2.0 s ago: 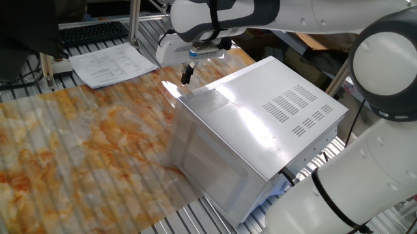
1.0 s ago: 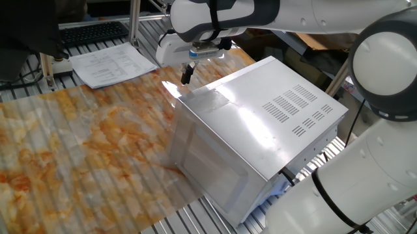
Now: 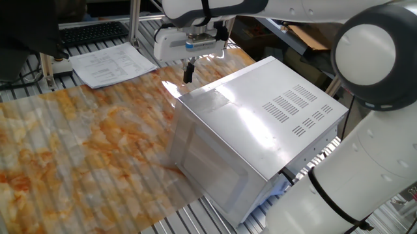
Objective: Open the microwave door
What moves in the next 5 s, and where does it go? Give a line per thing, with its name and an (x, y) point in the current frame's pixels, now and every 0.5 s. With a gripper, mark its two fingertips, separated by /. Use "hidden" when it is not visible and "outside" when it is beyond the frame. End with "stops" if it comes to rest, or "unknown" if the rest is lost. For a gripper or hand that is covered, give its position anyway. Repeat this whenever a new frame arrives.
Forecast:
gripper: (188, 82)/(188, 82) (189, 82)/(189, 82) (191, 84)/(191, 84) (191, 85)/(191, 85) (191, 85)/(191, 85) (192, 85)/(192, 85) (192, 85)/(192, 85) (192, 87)/(192, 87) stops

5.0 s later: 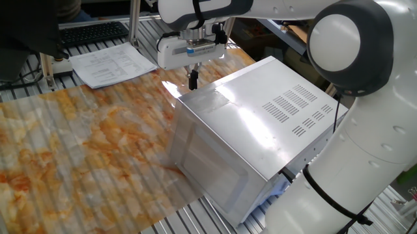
gripper: (193, 89)/(193, 89) (193, 89)/(193, 89) (193, 89)/(193, 89) (205, 86)/(182, 93) (203, 87)/(181, 94) (204, 90)/(182, 96) (205, 95)/(184, 101) stops

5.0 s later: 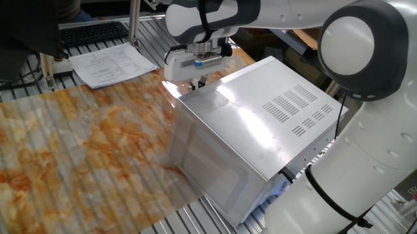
gripper: (206, 97)/(185, 104) (206, 97)/(185, 104) (199, 101)/(196, 101) (199, 100)/(196, 101) (196, 97)/(194, 97) (194, 94)/(192, 95) (192, 92)/(190, 93) (192, 92)/(190, 93) (192, 92)/(190, 93) (201, 80)/(177, 85) (203, 75)/(179, 80)

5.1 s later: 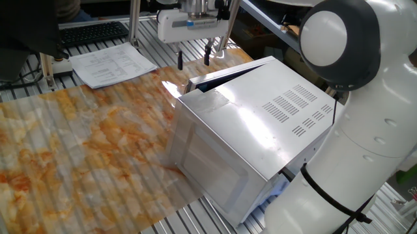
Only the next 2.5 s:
gripper: (203, 75)/(179, 80) (205, 65)/(191, 67) (212, 66)/(198, 67) (213, 68)/(201, 69) stops

